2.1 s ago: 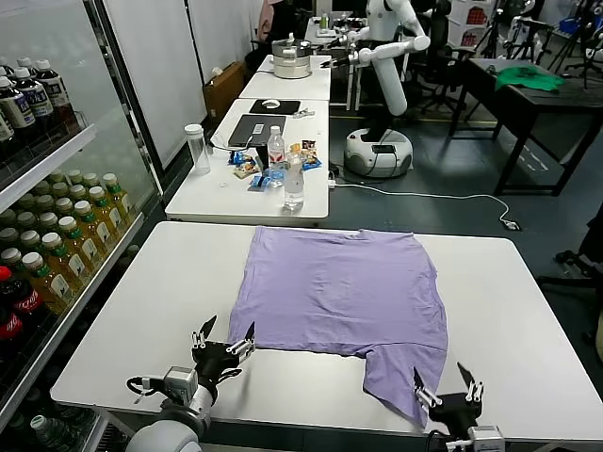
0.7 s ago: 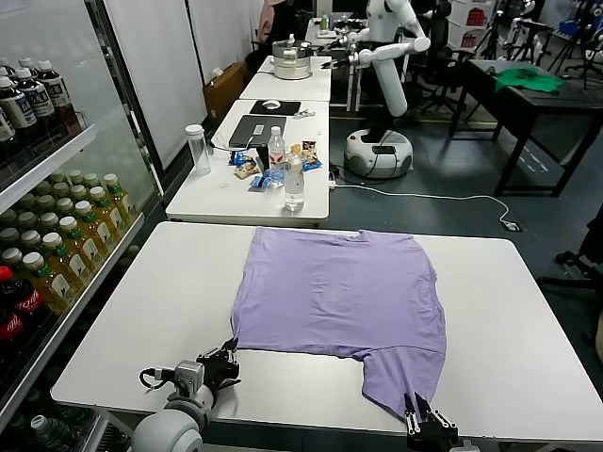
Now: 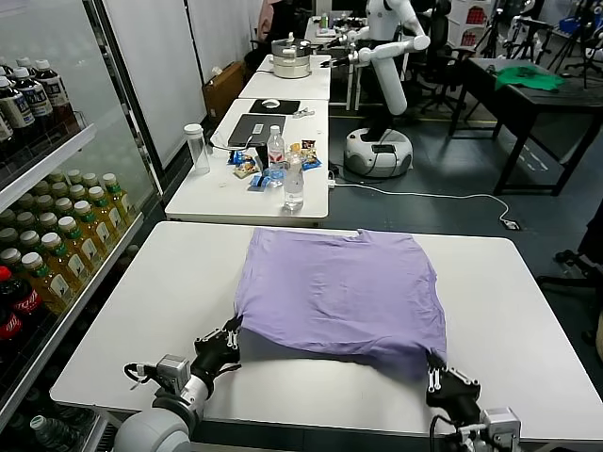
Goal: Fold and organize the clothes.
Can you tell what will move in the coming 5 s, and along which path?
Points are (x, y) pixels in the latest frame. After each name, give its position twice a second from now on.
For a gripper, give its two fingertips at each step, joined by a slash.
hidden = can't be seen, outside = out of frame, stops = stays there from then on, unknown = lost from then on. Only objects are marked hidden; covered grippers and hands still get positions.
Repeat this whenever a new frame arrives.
purple T-shirt: (345, 297) (343, 287) (345, 276) (345, 275) (346, 275) (346, 275) (346, 275) (350, 279) (353, 286) (358, 304) (361, 326)
robot's left gripper: (240, 315)/(242, 315) (244, 297)/(246, 298) (251, 278)/(253, 279) (247, 274)/(259, 277) (238, 285)/(269, 290) (242, 291)/(271, 295) (248, 296)/(258, 297) (253, 300)/(255, 300) (244, 309)/(246, 309) (239, 334)/(242, 334) (237, 363)/(240, 363)
robot's right gripper: (428, 334)/(425, 334) (436, 293)/(433, 294) (439, 273)/(436, 274) (440, 271)/(423, 275) (459, 290)/(422, 297) (452, 320)/(417, 323) (442, 325)/(424, 326) (439, 325)/(436, 325) (451, 330)/(448, 330) (463, 355)/(460, 355) (471, 388)/(465, 390)

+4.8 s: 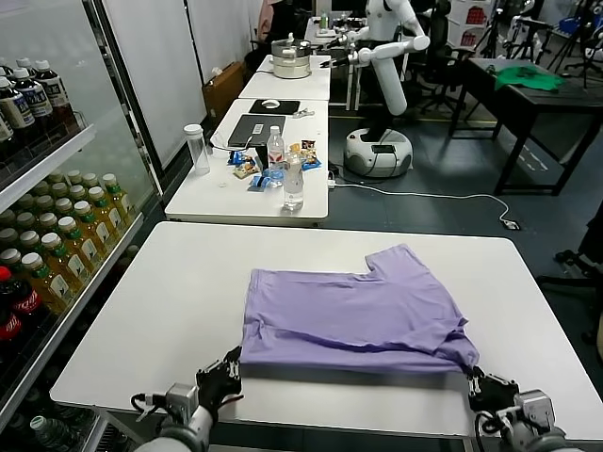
purple T-shirt: (360, 319) (362, 336) (363, 339) (363, 339) (363, 339) (363, 339) (363, 339) (363, 339) (364, 338) (364, 345) (362, 356)
robot's left gripper: (237, 354)/(240, 355) (234, 361)/(238, 361) (223, 322)/(249, 326) (234, 288)/(269, 291) (240, 278)/(272, 281) (242, 286)/(270, 288) (256, 293)/(265, 293) (260, 292)/(263, 292) (261, 295)/(263, 295) (255, 305)/(257, 305) (254, 318)/(256, 319)
robot's right gripper: (469, 377)/(466, 378) (477, 368)/(457, 376) (485, 306)/(444, 318) (457, 271)/(423, 276) (427, 255)/(397, 260) (414, 262)/(387, 265) (404, 267)/(393, 268) (411, 261)/(409, 261) (430, 259)/(428, 260) (445, 282)/(442, 282) (449, 310)/(447, 311)

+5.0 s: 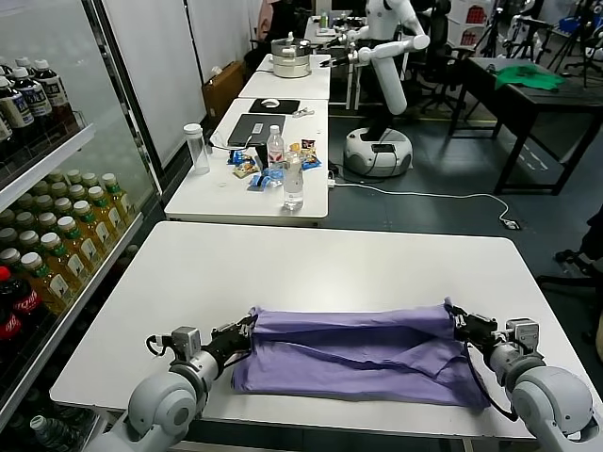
purple T-shirt: (362, 356) (363, 357) (363, 358) (364, 358) (354, 357) (290, 346) (271, 338) (283, 337) (293, 342) stops
robot's left gripper: (254, 318)/(256, 319) (241, 317)/(261, 320) (235, 332)/(271, 335) (238, 340)/(264, 339) (242, 337)/(247, 337) (178, 312)/(181, 311) (170, 279)/(173, 278) (267, 285)/(269, 284) (309, 308)/(317, 305) (300, 311)/(325, 303) (227, 314)/(263, 312)
robot's right gripper: (449, 310)/(447, 311) (457, 319)/(441, 321) (471, 315)/(435, 321) (474, 315)/(436, 322) (477, 307)/(439, 314) (481, 300)/(442, 306) (482, 304)/(443, 310) (485, 308)/(446, 314) (484, 309)/(445, 316) (480, 309)/(441, 315) (477, 308)/(439, 315)

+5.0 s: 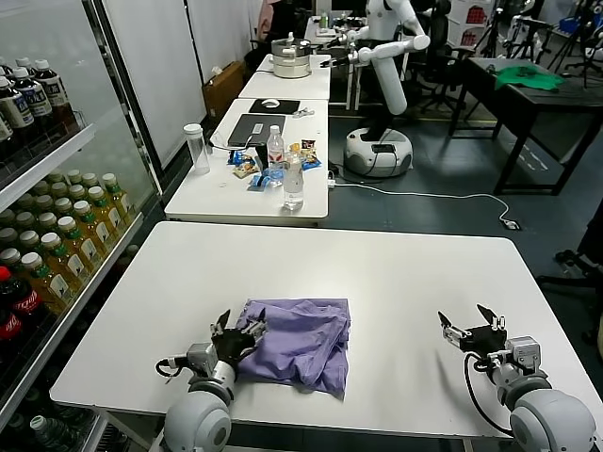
purple T-shirt: (292, 345) (286, 341) (280, 338) (242, 325) (158, 297) (175, 303) (220, 320) (235, 327) (240, 330) stops
robot's left gripper: (227, 314)/(263, 312) (226, 327)/(253, 328) (240, 331)/(246, 330) (205, 306)/(207, 305) (126, 254)/(128, 252) (197, 279)/(200, 278) (265, 303)/(273, 302) (265, 296)/(295, 297) (175, 298)/(217, 295) (137, 304)/(181, 298) (133, 305)/(177, 299)
robot's right gripper: (477, 308)/(439, 315) (479, 307)/(440, 314) (480, 307)/(440, 314) (480, 306)/(441, 312) (477, 304)/(438, 310) (476, 305)/(437, 310) (473, 301)/(434, 308) (457, 298)/(417, 305) (375, 309)/(340, 316) (315, 312)/(282, 319) (300, 310)/(285, 313)

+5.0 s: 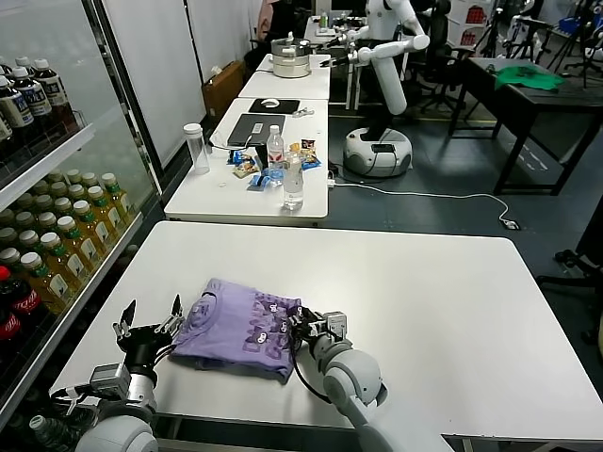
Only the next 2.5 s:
purple T-shirt: (240, 330) (268, 318) (296, 306) (324, 295) stops
robot's left gripper: (133, 305)/(177, 299) (133, 306)/(177, 300) (143, 304)/(187, 299) (159, 305)/(202, 301) (173, 300)/(215, 300) (181, 298)/(223, 300)
robot's right gripper: (300, 310)/(285, 313) (315, 296)/(312, 297) (363, 266)/(357, 268) (418, 254)/(391, 262) (452, 295)/(411, 303) (471, 303)/(426, 308)

